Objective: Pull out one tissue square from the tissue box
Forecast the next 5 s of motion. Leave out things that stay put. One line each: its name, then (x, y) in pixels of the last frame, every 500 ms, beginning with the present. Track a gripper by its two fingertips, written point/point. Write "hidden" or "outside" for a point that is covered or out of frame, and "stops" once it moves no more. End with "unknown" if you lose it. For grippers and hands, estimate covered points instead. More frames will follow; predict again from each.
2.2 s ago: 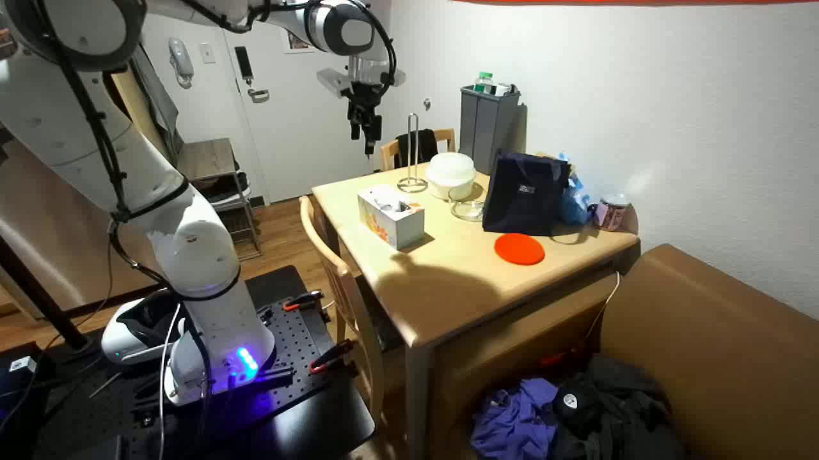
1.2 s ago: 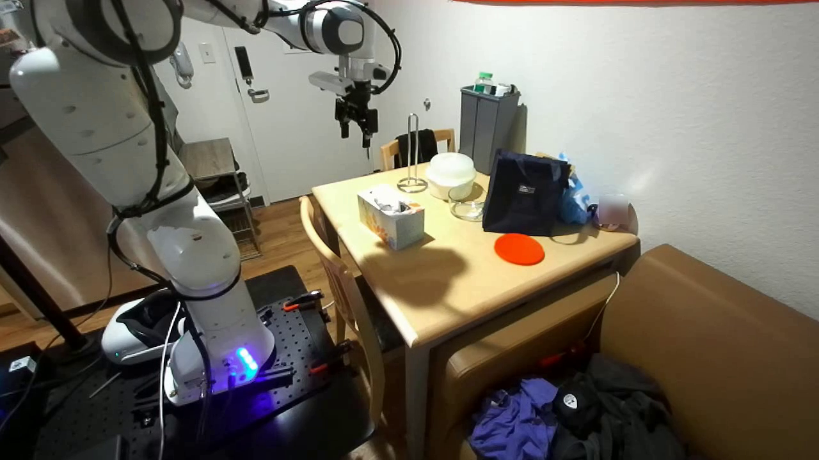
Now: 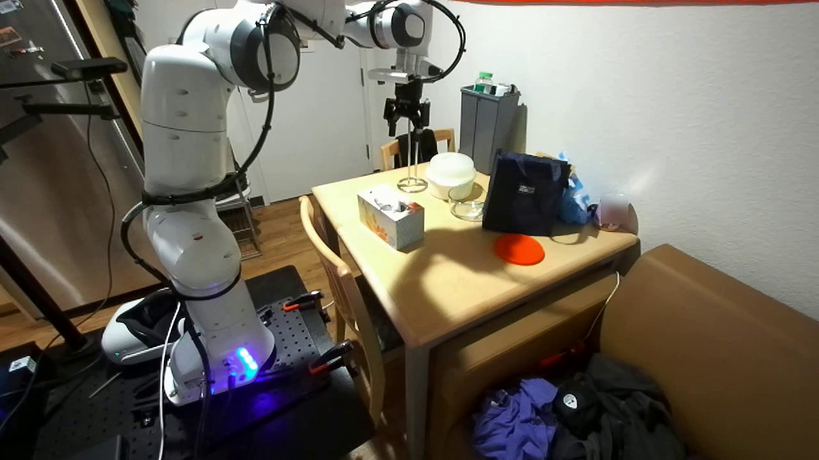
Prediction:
gripper: (415, 142)/(393, 137) (417, 139)/(395, 133) (417, 139)/(395, 134) (417, 155)/(393, 149) (412, 174)/(387, 167) (395, 194)/(371, 186) (386, 190)/(365, 182) (376, 191)/(367, 187) (374, 196)/(373, 195) (378, 194)/(366, 190) (395, 193)/(371, 186)

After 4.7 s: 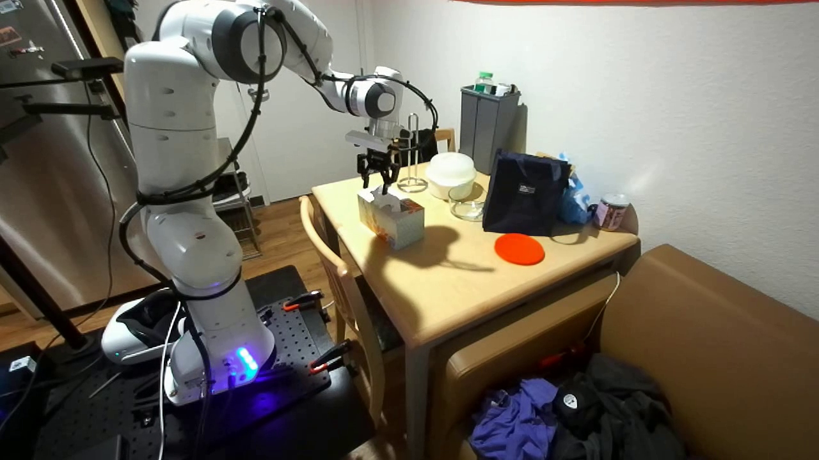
white tissue: (386, 198) (386, 198) (386, 199) (387, 200) (387, 198) (383, 189) (384, 176) (392, 167) (400, 157) (411, 170) (417, 198)
gripper: (384, 194)/(367, 189) (395, 192)/(371, 186) (393, 193)/(370, 187) (392, 201)/(377, 196) (386, 197)/(385, 197) (380, 184)/(380, 184) (375, 164)/(375, 164) (377, 145)/(377, 145) (386, 141)/(386, 141) (405, 161)/(404, 161) (412, 189)/(412, 189)

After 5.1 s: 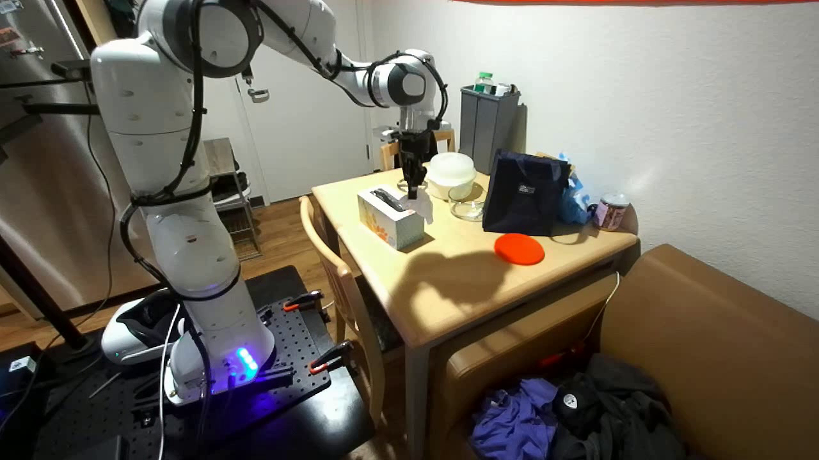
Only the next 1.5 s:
white tissue: (418, 206) (416, 234) (412, 245) (426, 262)
gripper: (412, 198)/(412, 198) (411, 228)/(411, 228) (410, 238)/(408, 234) (414, 198)/(406, 190)

